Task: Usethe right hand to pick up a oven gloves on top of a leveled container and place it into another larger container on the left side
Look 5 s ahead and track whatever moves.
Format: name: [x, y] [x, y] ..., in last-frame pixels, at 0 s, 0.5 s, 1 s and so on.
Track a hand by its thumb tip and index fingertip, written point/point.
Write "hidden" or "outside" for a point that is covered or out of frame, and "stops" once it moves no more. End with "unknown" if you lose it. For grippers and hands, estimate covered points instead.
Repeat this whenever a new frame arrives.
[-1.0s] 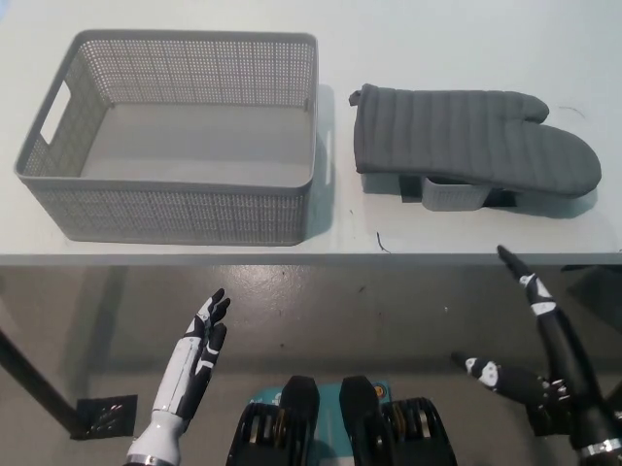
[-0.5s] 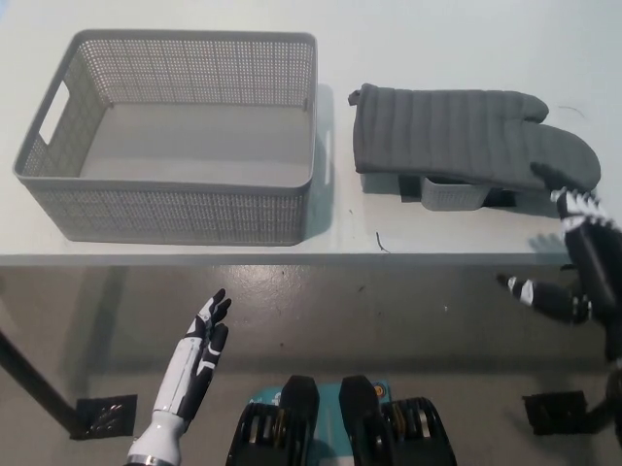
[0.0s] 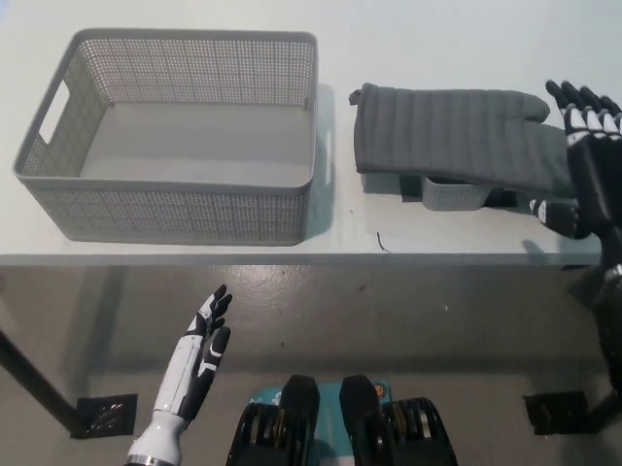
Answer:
dark grey oven glove: [471, 139] [471, 139] [471, 138] [470, 133] [470, 133] [481, 120] [469, 108] [444, 42] [376, 2] [213, 10] [164, 39]
left robot hand: [226, 328]/[224, 285] [227, 328]/[225, 284] [227, 328]/[226, 283] [227, 329]/[226, 283] [226, 328]/[226, 282] [225, 332]/[225, 288] [225, 331]/[226, 287] [225, 327]/[226, 283] [226, 326]/[227, 282] [230, 329]/[231, 285] [240, 336]/[240, 291]
right robot hand: [518, 201]/[548, 84] [509, 201]/[534, 88] [499, 197]/[520, 93] [494, 181]/[506, 77] [495, 180]/[502, 92] [510, 167]/[509, 129] [507, 152]/[506, 103] [507, 83]/[516, 19] outside outside [243, 44]/[235, 0]

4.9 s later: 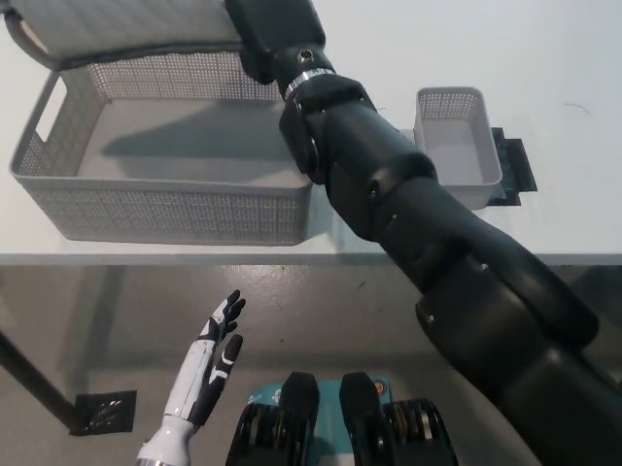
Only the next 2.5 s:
dark grey oven glove: [151, 21] [216, 111] [219, 109] [213, 125] stops
right robot hand: [238, 34]/[228, 0] [264, 83]/[262, 0] [243, 77]/[290, 0] [395, 64]/[466, 0] [524, 174]/[597, 97] [486, 332]/[540, 228]

